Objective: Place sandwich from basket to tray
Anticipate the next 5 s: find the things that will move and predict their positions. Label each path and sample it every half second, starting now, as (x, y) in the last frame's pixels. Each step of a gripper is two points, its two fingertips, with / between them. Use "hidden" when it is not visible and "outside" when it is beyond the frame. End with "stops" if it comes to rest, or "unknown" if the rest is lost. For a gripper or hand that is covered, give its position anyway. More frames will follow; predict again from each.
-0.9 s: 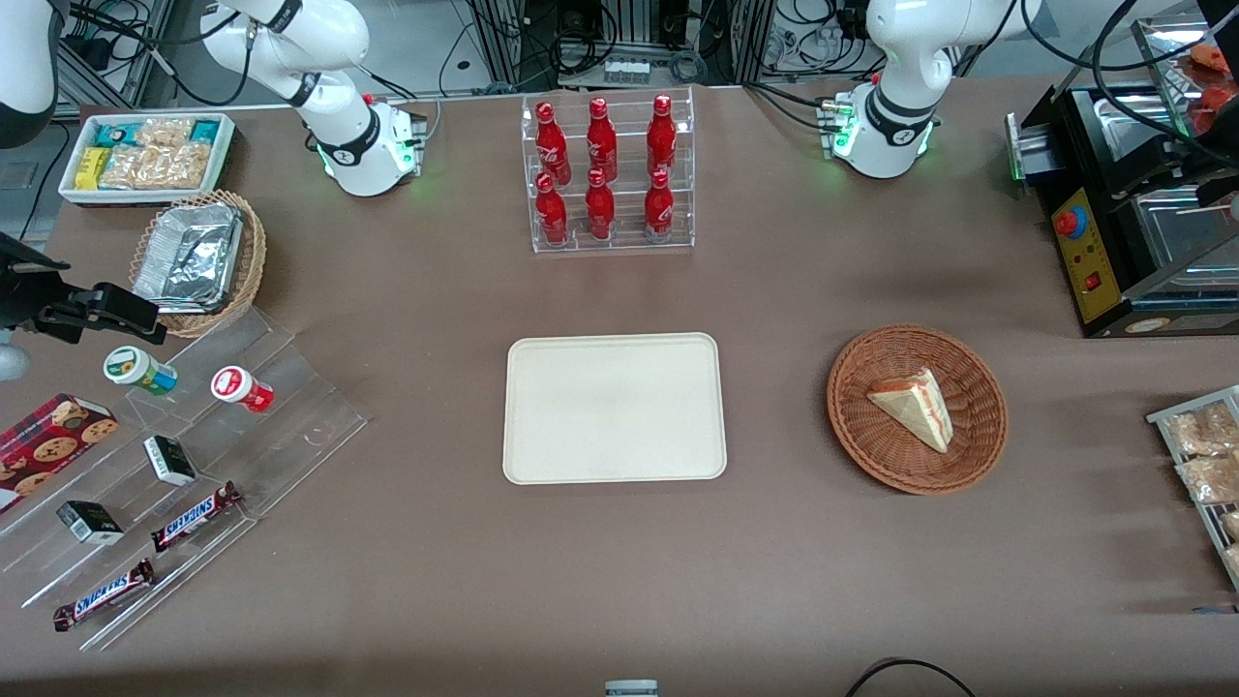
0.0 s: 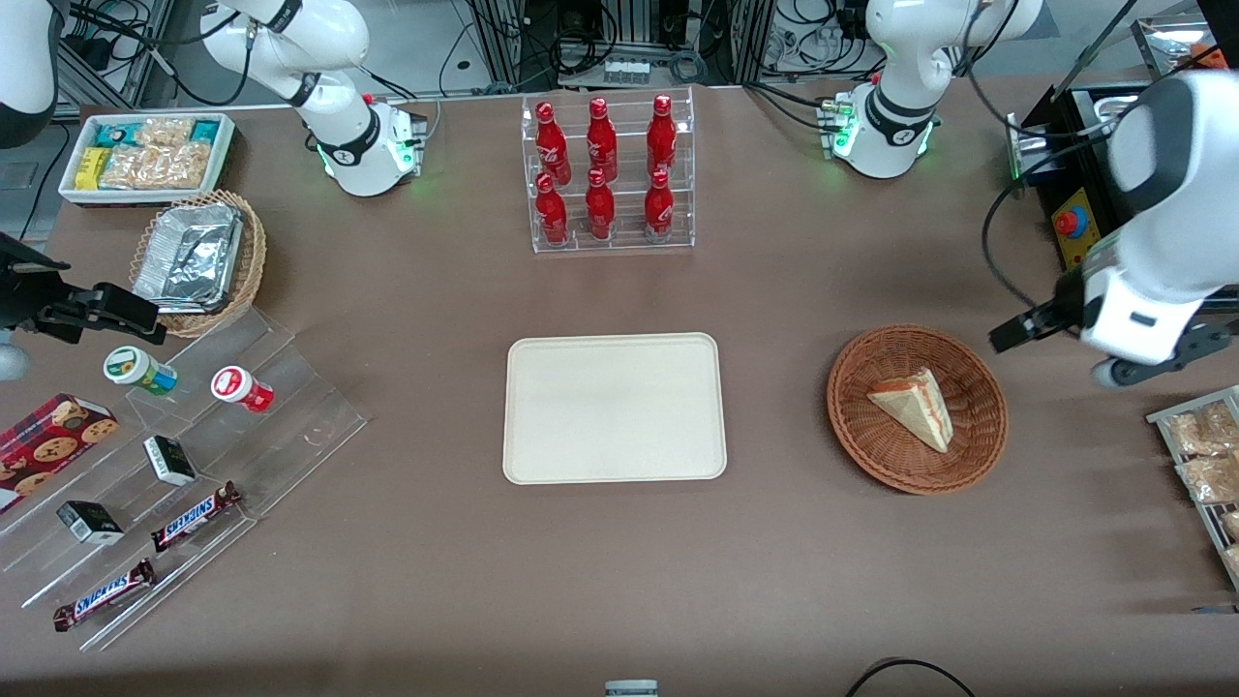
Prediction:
triangular sandwich: (916, 407) (916, 407) (916, 407) (916, 407) (916, 408) (909, 398) (808, 388) (670, 409) (624, 417) stops
gripper: (999, 344)/(1060, 318) (946, 398)/(985, 365) (910, 399)/(947, 367) (902, 405)/(934, 373) (909, 411)/(920, 399) (906, 381)/(913, 375) (795, 348)/(805, 345) (656, 377)/(665, 376) (616, 389)/(625, 389) (610, 399)/(627, 399) (606, 381)/(663, 374)

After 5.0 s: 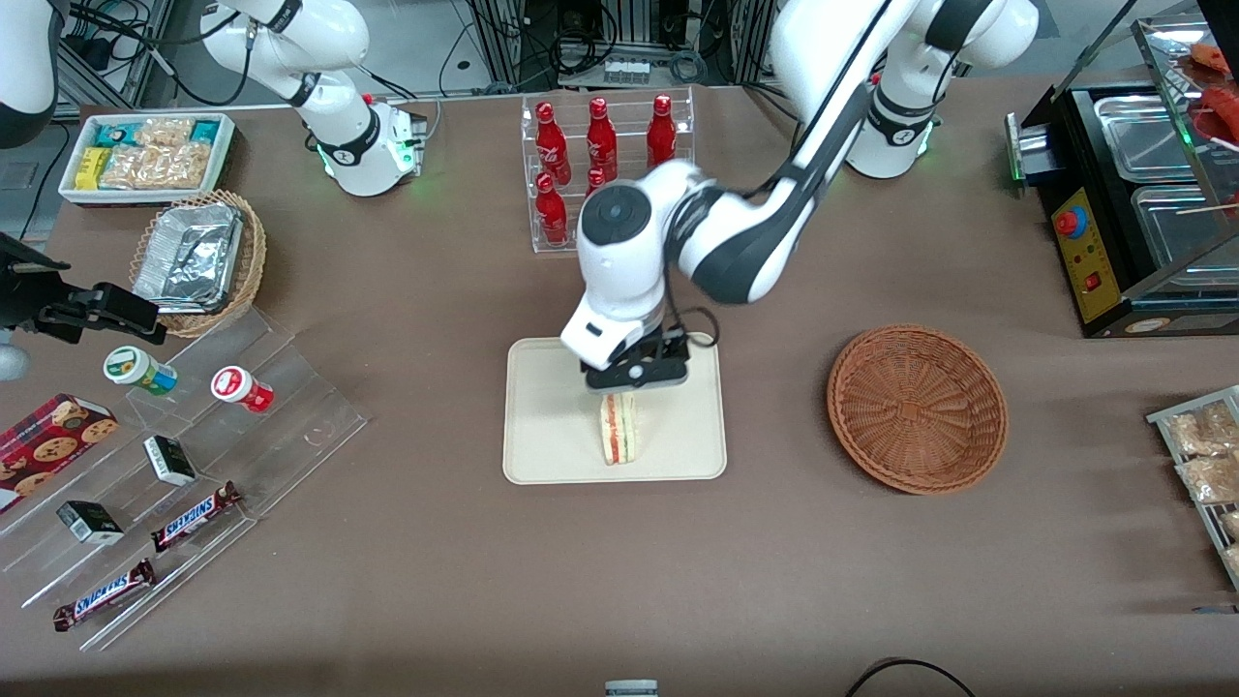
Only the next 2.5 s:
gripper: (608, 379)/(665, 372) (711, 347)/(776, 323) (857, 322)/(930, 297) (965, 303)/(1044, 283) (1055, 269)/(1138, 257) (1091, 246)/(1173, 239)

